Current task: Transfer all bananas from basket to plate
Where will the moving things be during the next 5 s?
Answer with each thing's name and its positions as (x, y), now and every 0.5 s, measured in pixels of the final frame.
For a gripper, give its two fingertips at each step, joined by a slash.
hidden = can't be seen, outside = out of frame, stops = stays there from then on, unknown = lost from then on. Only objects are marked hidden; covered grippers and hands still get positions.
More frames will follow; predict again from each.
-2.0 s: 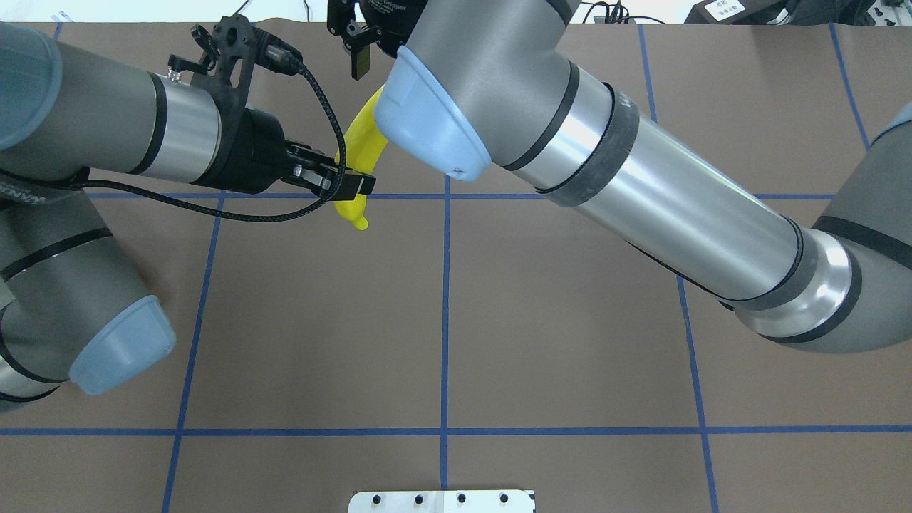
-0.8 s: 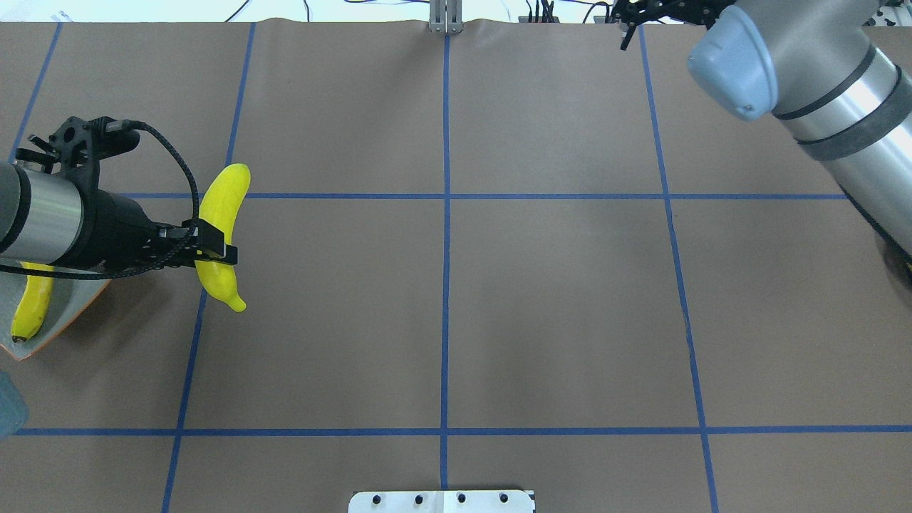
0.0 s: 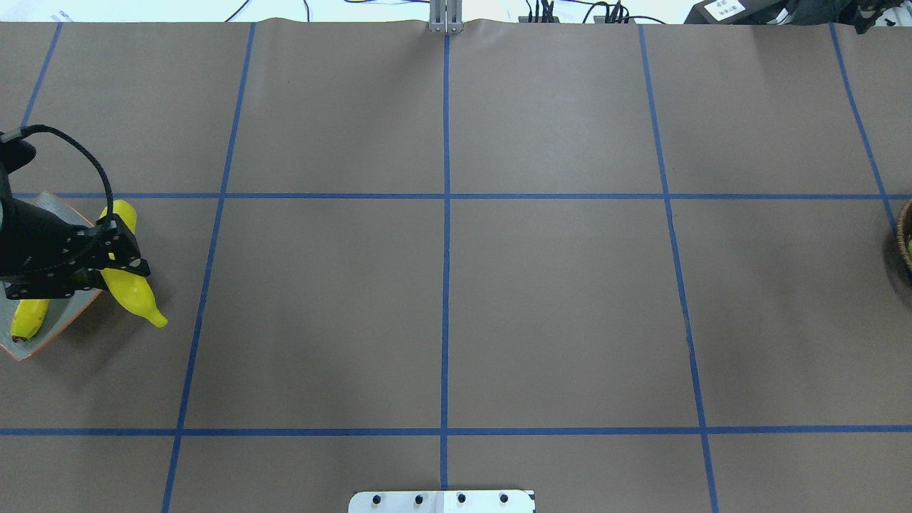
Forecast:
bright yellow banana: (125, 266) (60, 251) (42, 253) (28, 261) (22, 266) (27, 270) (27, 274) (19, 268) (21, 271) (29, 276) (58, 263)
robot's left gripper: (128, 281)/(152, 268) (54, 270)/(81, 263) (32, 267)/(58, 263) (15, 282)/(39, 279) (11, 286)/(35, 283) (17, 289)/(41, 286) (19, 293)/(43, 290) (8, 287)/(31, 283) (8, 284)/(31, 280) (1, 283)/(31, 279) outside/(32, 275)
robot's right gripper: (852, 33)/outside outside outside outside stops

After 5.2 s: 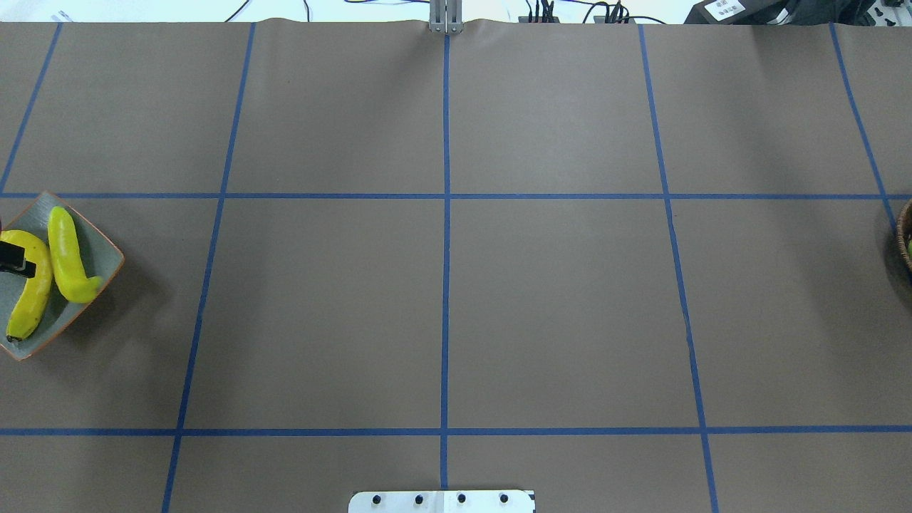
robot's left gripper: outside/(33, 271) outside/(24, 255) outside/(17, 236) outside/(10, 219) outside/(17, 207) outside/(18, 205) outside/(17, 201) outside/(14, 193) outside/(7, 189) outside outside

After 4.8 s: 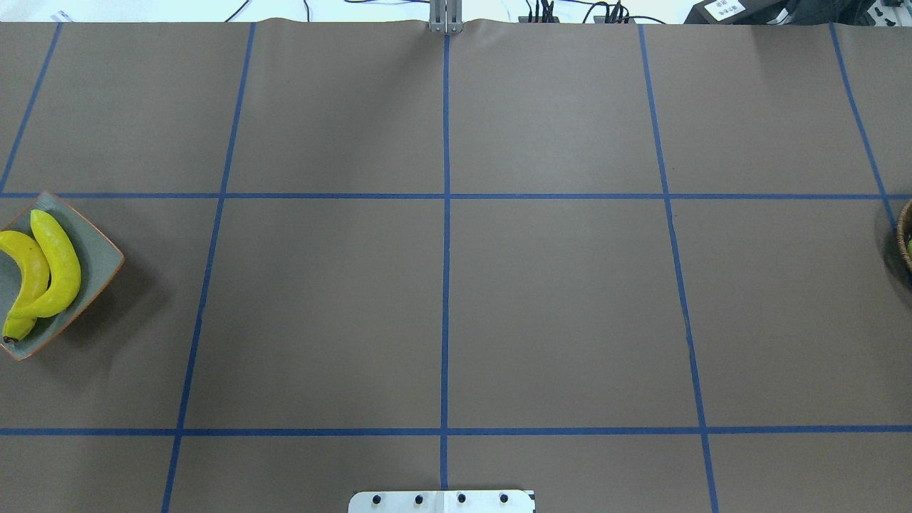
dark yellow banana: hidden hidden hidden hidden hidden hidden (892, 46) (823, 47) (704, 51) (612, 70) (543, 89)
robot's left gripper: outside outside outside outside outside outside/(9, 168) outside/(45, 136) (79, 111)/(127, 113) (150, 86)/(207, 79) (234, 94)/(295, 79) (275, 120)/(336, 99)
robot's right gripper: outside outside outside outside outside outside outside outside/(853, 2) (697, 7)/(726, 15) (604, 26)/(632, 37) (548, 38)/(576, 51)

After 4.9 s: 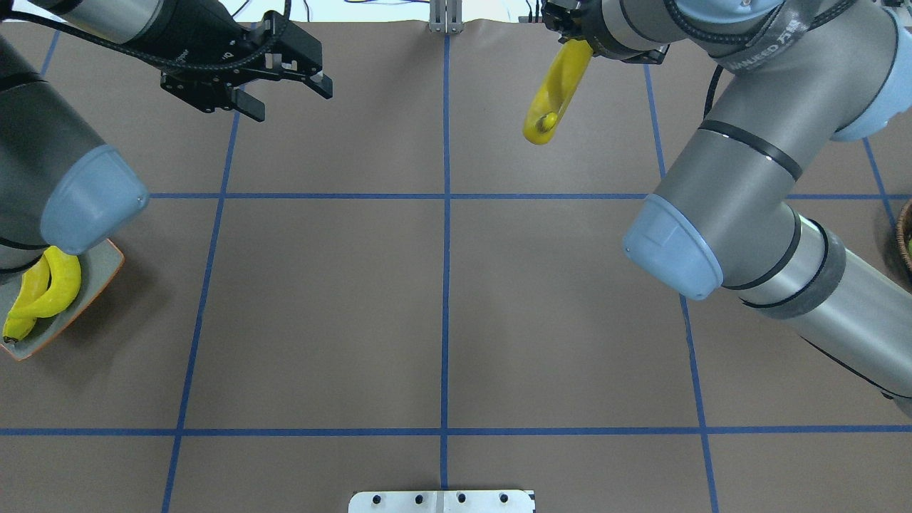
dark yellow banana: (559, 87) (483, 95) (443, 108) (419, 116) (405, 120) (399, 123) (396, 124) (395, 125) (374, 132) (292, 148) (173, 161)
robot's left gripper: (267, 113)/(328, 93) (302, 140)/(363, 116) (314, 152)/(374, 121) (326, 161)/(386, 128) (341, 177)/(400, 147) (357, 185)/(407, 161) (371, 185)/(398, 172) (370, 185)/(397, 172) (350, 191)/(376, 178) (275, 207)/(299, 194) (160, 217)/(183, 201)
robot's right gripper: (560, 37)/(589, 50) (490, 39)/(516, 57) (451, 54)/(477, 73) (432, 58)/(458, 77) (418, 61)/(444, 80) (407, 61)/(434, 80) (403, 61)/(430, 80) (388, 47)/(446, 88) (440, 40)/(501, 80) (558, 31)/(617, 57) (673, 19)/(733, 29)

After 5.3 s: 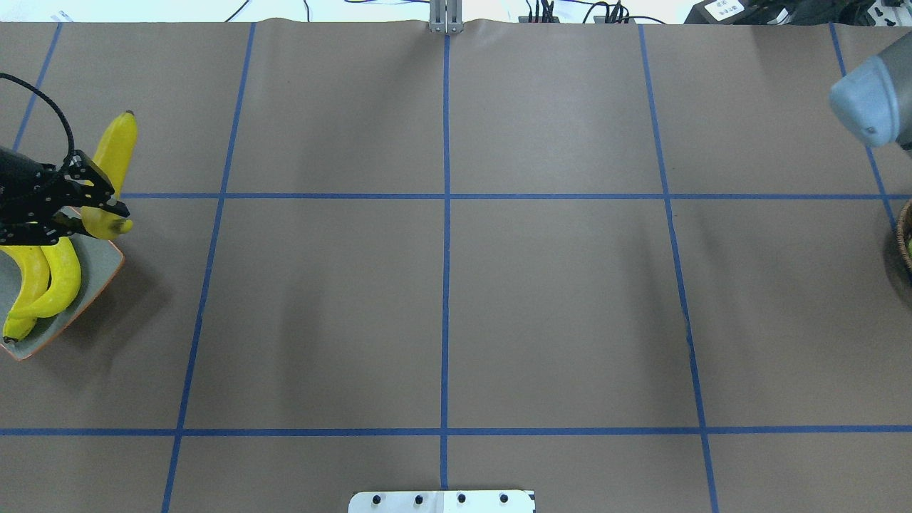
dark yellow banana: (110, 175) (61, 194) (48, 209) (53, 227) (58, 243) (63, 255) (70, 262) stops
robot's left gripper: (107, 229)/(130, 211) (66, 243)/(86, 222) (48, 257)/(68, 237) (62, 272)/(82, 254) (57, 288)/(78, 270) (48, 297)/(83, 267) (43, 298)/(90, 258) (43, 275)/(93, 238) (66, 220)/(118, 180) (83, 200)/(136, 159) (86, 196)/(139, 155)
robot's right gripper: (746, 15)/(806, 14) (896, 28)/outside outside outside outside outside outside outside outside outside outside

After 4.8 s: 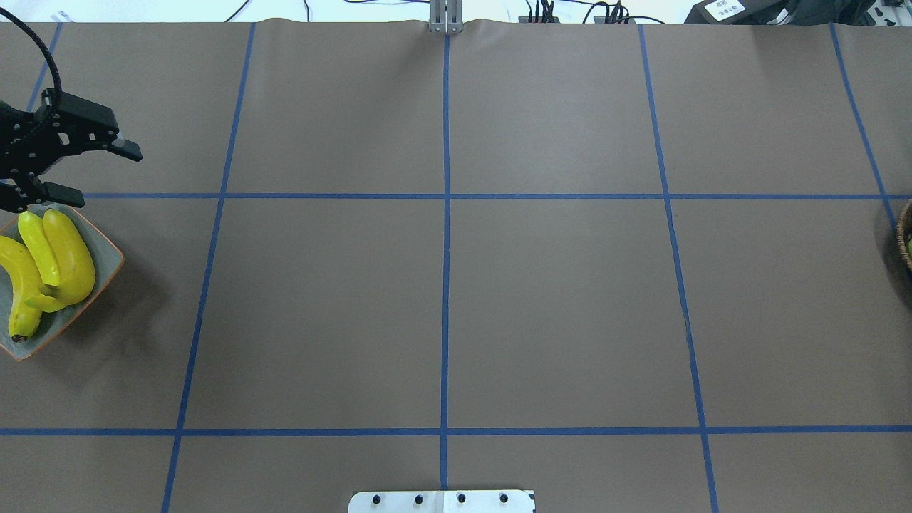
large yellow banana: hidden hidden hidden hidden hidden hidden hidden hidden (861, 42) (755, 62) (636, 79)
robot's left gripper: (86, 197)/(139, 156) (86, 195)/(139, 154) (86, 195)/(139, 153) (85, 195)/(138, 153) (85, 195)/(139, 153) (86, 195)/(139, 154) (104, 179)/(156, 138) (184, 148)/(233, 112) (286, 136)/(334, 105) (336, 145)/(400, 113) (359, 149)/(424, 109)
robot's right gripper: outside outside outside outside outside outside outside outside (876, 72)/(895, 60) (768, 96)/(788, 82) (646, 112)/(669, 96)

